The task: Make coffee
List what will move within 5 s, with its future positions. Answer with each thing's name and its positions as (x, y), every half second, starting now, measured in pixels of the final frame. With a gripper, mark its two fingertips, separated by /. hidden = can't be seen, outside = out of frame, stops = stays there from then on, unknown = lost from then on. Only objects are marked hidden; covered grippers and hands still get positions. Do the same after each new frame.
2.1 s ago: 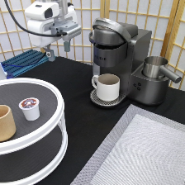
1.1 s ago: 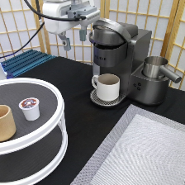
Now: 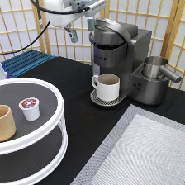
gray coffee maker lid with handle: (111, 33) (111, 30) (113, 26) (114, 22) (115, 20) stops
robot gripper: (75, 42)/(91, 30) (81, 33)/(97, 23) (89, 22)/(104, 12) (97, 11)/(110, 1) (101, 11)/(115, 1) (104, 10)/(118, 0) outside outside (68, 11)/(98, 4) (55, 20)/(88, 15) (45, 29)/(77, 29)

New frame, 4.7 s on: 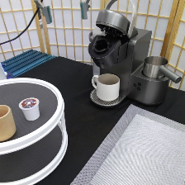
robot gripper: (50, 23)/(84, 19) (41, 33)/(71, 37) (30, 45)/(54, 55) (19, 54)/(40, 68) (16, 66)/(36, 81) (18, 77)/(38, 93) (19, 86)/(39, 103) (19, 92)/(40, 108) (20, 100)/(41, 113) (17, 101)/(39, 114) (19, 102)/(35, 113)

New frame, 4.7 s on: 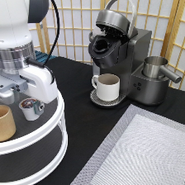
white coffee pod: (30, 109) (28, 108) (33, 83) (41, 60) (53, 45) (65, 35) (74, 29) (83, 22) (91, 25) (95, 31) (96, 36)
robot gripper: (16, 101)/(38, 114) (21, 103)/(34, 112) (25, 76)/(40, 84) (30, 55)/(47, 60) (42, 43)/(58, 43) (55, 36)/(70, 34) (65, 28)/(79, 30) (75, 20)/(88, 25) (83, 22)/(96, 27) (88, 29)/(100, 34) (90, 34)/(102, 39)

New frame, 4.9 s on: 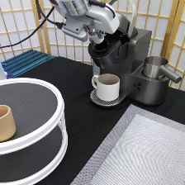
white coffee pod: (96, 35) (97, 40) (98, 44) (100, 44) (102, 43) (104, 42) (103, 42) (103, 42) (103, 42) hidden hidden
gray coffee maker lid with handle: (115, 19) (115, 19) (115, 19) (115, 20) (114, 21) (114, 22) (114, 22) (114, 22) (114, 22) (113, 24) (112, 27)
robot gripper: (90, 33)/(101, 38) (91, 38)/(102, 43) (92, 42)/(104, 47) (94, 43)/(107, 49) (94, 42)/(110, 48) (95, 41)/(113, 48) (93, 40)/(112, 48) (89, 31)/(106, 40) (96, 8)/(113, 13) (95, 14)/(113, 20) (94, 21)/(112, 27)

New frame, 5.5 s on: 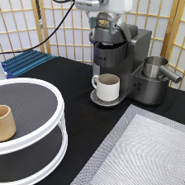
gray coffee maker lid with handle: (111, 30) (111, 31) (111, 32) (111, 32) (111, 32) (110, 35) (110, 38) (110, 39) (110, 35) (111, 32) (111, 31)
robot gripper: (92, 28)/(112, 34) (91, 16)/(112, 21) (90, 5)/(112, 8) (92, 10)/(114, 14) (92, 18)/(114, 23) (91, 30)/(112, 37) (88, 43)/(109, 52) (87, 46)/(109, 54) (84, 54)/(106, 62) (81, 51)/(104, 60) (79, 28)/(107, 32)

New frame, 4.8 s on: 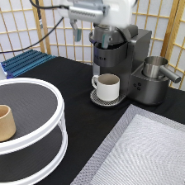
gray coffee maker lid with handle: (111, 31) (111, 31) (111, 31) (111, 31) (111, 31) (111, 33) (111, 34) stops
robot gripper: (78, 41)/(105, 48) (82, 8)/(111, 7) (91, 8)/(118, 8) (91, 8)/(117, 9) (93, 13)/(118, 16) (95, 18)/(119, 22) (97, 23)/(121, 27) (99, 27)/(122, 32) (101, 22)/(124, 24) (100, 15)/(124, 16) (98, 19)/(121, 22)

